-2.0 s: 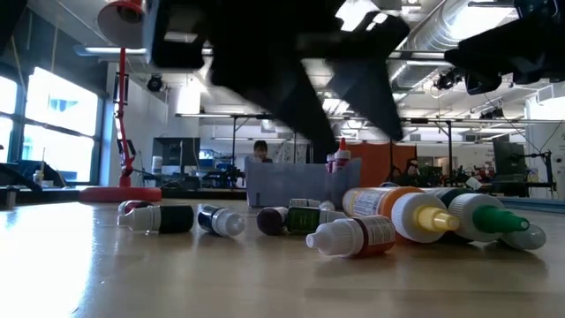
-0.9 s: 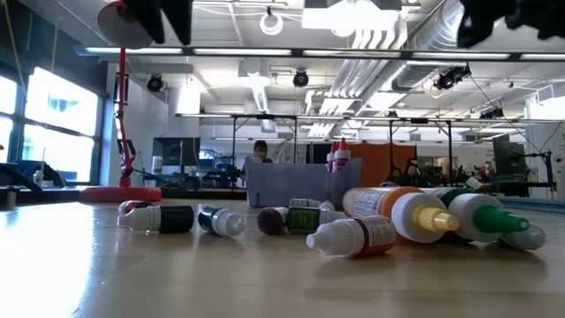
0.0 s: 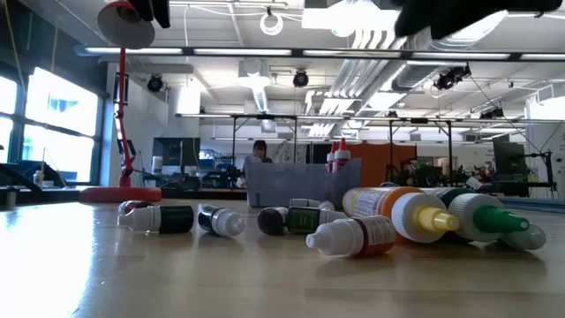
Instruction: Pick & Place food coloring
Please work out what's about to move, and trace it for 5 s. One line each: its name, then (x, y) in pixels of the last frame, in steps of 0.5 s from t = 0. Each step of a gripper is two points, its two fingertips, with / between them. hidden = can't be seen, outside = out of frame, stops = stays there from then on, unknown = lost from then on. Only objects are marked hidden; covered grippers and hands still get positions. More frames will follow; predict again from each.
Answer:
large green food coloring bottle: (468, 213) (468, 213) (468, 213) (467, 212) (467, 211) (450, 209) (411, 206) (413, 205) (395, 194) (350, 63) (335, 40)
large orange bottle with yellow nozzle: (404, 214) (404, 214) (404, 214) (404, 214) (404, 214) (400, 214) (390, 214) (395, 214) (388, 214) (395, 215) (393, 215)
small red bottle with white cap: (353, 237) (353, 237) (353, 237) (353, 237) (353, 237) (349, 237) (340, 238) stops
small green bottle with white cap: (315, 221) (315, 221) (315, 221) (315, 221) (315, 221) (311, 221) (300, 222) (313, 221) (313, 221) (308, 222) (307, 221)
small dark violet bottle with white cap: (517, 234) (517, 234) (517, 234) (517, 231) (522, 228) (532, 225) stops
large orange bottle with yellow label: (369, 204) (369, 204) (369, 204) (369, 204) (369, 204) (365, 204) (355, 204) (361, 204) (351, 204) (359, 204) (361, 204)
robot's left gripper: (169, 28)/(153, 22) (167, 29)/(150, 21) (165, 29)/(148, 20) (210, 7)/outside (202, 31)/(177, 15) (201, 32)/(176, 16) (199, 33)/(174, 16) (200, 32)/(175, 15) (204, 31)/(181, 14) (225, 26)/(229, 22) (209, 86)/(214, 90)
robot's right gripper: (429, 30)/(400, 28) outside (505, 100)/(433, 102) (535, 219)/(455, 200) (514, 232)/(448, 216) (460, 223)/(409, 207) (431, 218)/(388, 204) (425, 238)/(389, 227) (397, 204)/(369, 194) (327, 34)/(316, 28) (306, 31)/(301, 32)

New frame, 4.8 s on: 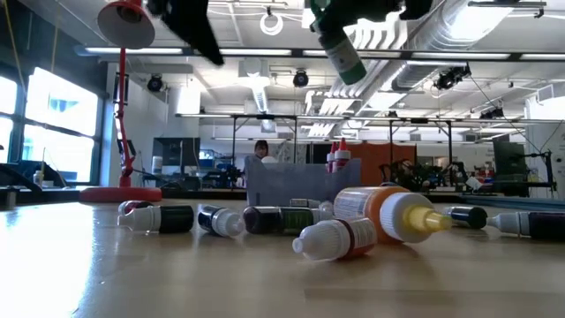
large green food coloring bottle: (337, 43) (332, 35) (362, 57) (338, 93) (333, 82) (335, 78) (335, 75) (338, 68) (340, 62) (341, 60) (339, 65)
robot's left gripper: (220, 64)/(224, 66) (206, 86)/(212, 89) (220, 68)/(233, 65) (234, 50)/(250, 47) (238, 50)/(254, 44) (263, 69)/(272, 46) (298, 97)/(319, 89) (320, 72)/(341, 61) (332, 54)/(351, 40) (337, 50)/(346, 44) (336, 52)/(345, 46)
robot's right gripper: (318, 26)/(312, 26) (317, 9)/(314, 11) (356, 33)/(354, 35) (333, 72)/(333, 74) (328, 52)/(328, 56) (330, 48)/(328, 53) (331, 46)/(329, 51) (332, 40)/(330, 47) (338, 27)/(333, 36) (339, 24)/(333, 34) (340, 21)/(334, 32)

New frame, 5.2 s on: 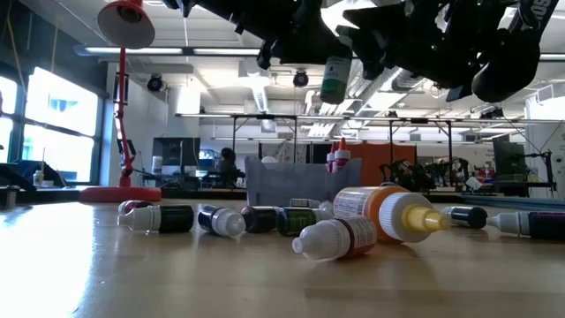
large green food coloring bottle: (337, 69) (328, 102) (322, 131) (318, 158) (311, 170) stops
large red food coloring bottle: (342, 170) (342, 170) (341, 170) (340, 170) (327, 170) (323, 170) stops
robot's left gripper: (334, 59)/(343, 53) (322, 85)/(332, 83) (311, 136)/(322, 136) (303, 157)/(314, 158) (301, 162)/(313, 161) (306, 163)/(319, 164) (302, 152)/(325, 154) (300, 102)/(322, 116) (285, 43)/(302, 59) (271, 27)/(276, 32) (272, 125)/(272, 125)
robot's right gripper: (344, 12)/(339, 23) outside outside outside outside outside outside outside outside (368, 34)/(368, 34) (353, 78)/(353, 78)

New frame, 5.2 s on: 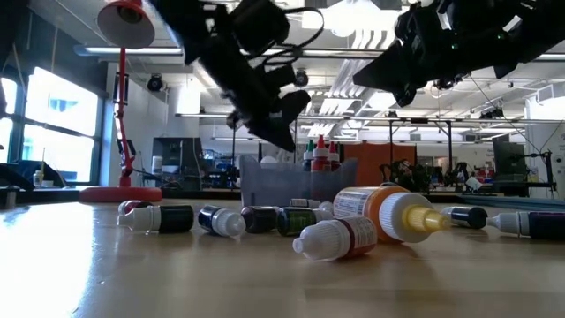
large green food coloring bottle: (310, 171) (314, 171) stops
translucent gray plastic bin: (298, 184) (303, 184) (308, 184) stops
large red food coloring bottle: (320, 170) (325, 170) (330, 170) (335, 170) (334, 170) (334, 170) (334, 170) (337, 170) (342, 170) (347, 170) (349, 170)
robot's left gripper: (293, 147)/(293, 147) (303, 167)/(303, 167) (312, 161)/(312, 161) (313, 153)/(313, 153) (320, 176)/(320, 176) (317, 172)/(317, 172) (318, 171)/(318, 171) (325, 167)/(325, 167) (328, 184)/(328, 184) (332, 182)/(332, 182) (336, 183)/(336, 183)

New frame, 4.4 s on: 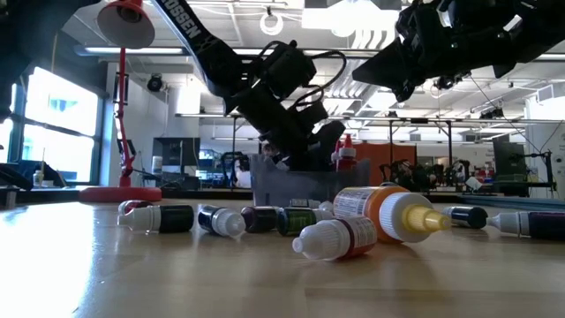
large orange bottle with yellow nozzle: (394, 215) (394, 215) (394, 215) (394, 215) (394, 215) (394, 215) (388, 215) (404, 212) (407, 212) (373, 94) (360, 31)
large orange bottle with yellow label: (361, 204) (361, 204) (361, 204) (361, 204) (361, 204) (361, 204) (349, 204) (367, 204) (367, 204) (360, 204) (356, 204)
robot's left gripper: (332, 180)/(332, 180) (336, 182)/(336, 182) (314, 166)/(314, 166) (265, 81)/(265, 81) (223, 50)/(223, 50) (218, 42)/(218, 42) (216, 43)/(216, 43) (216, 43)/(216, 43) (216, 43)/(216, 43) (228, 35)/(228, 35) (230, 32)/(230, 32)
robot's right gripper: (352, 73)/(352, 73) (352, 73)/(352, 73) (353, 70)/(353, 70) (387, 34)/(387, 34) (408, 63)/(398, 66) (469, 142)/(413, 136) (423, 198)/(372, 185) (426, 232)/(379, 218) (408, 236)/(376, 226) (330, 112)/(313, 100) (343, 13)/(341, 12)

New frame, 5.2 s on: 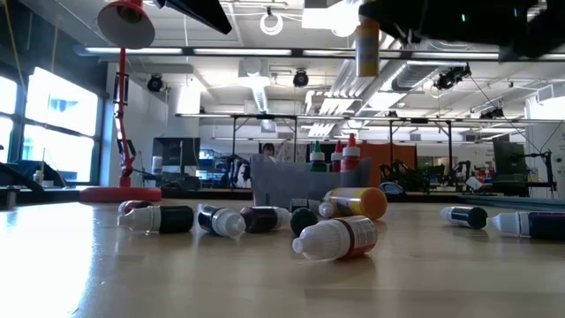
large orange bottle with yellow nozzle: (367, 38) (343, 81) (337, 83) (343, 83) (343, 82) (344, 56) (346, 30) (347, 18) (347, 16) (341, 27) (325, 56)
robot's left gripper: (231, 31)/(231, 31) (236, 25)/(236, 25) (235, 31)/(236, 31) (262, 60)/(270, 58) (277, 59)/(288, 55) (284, 52)/(294, 48) (318, 38)/(328, 30) (342, 14)/(352, 1) (347, 8)/outside (346, 10)/outside (324, 43)/(333, 36)
robot's right gripper: (360, 8)/(359, 11) (334, 57)/(334, 61) (329, 57)/(328, 62) (333, 59)/(331, 64) (333, 56)/(332, 59) (323, 49)/(321, 53) outside outside outside outside outside

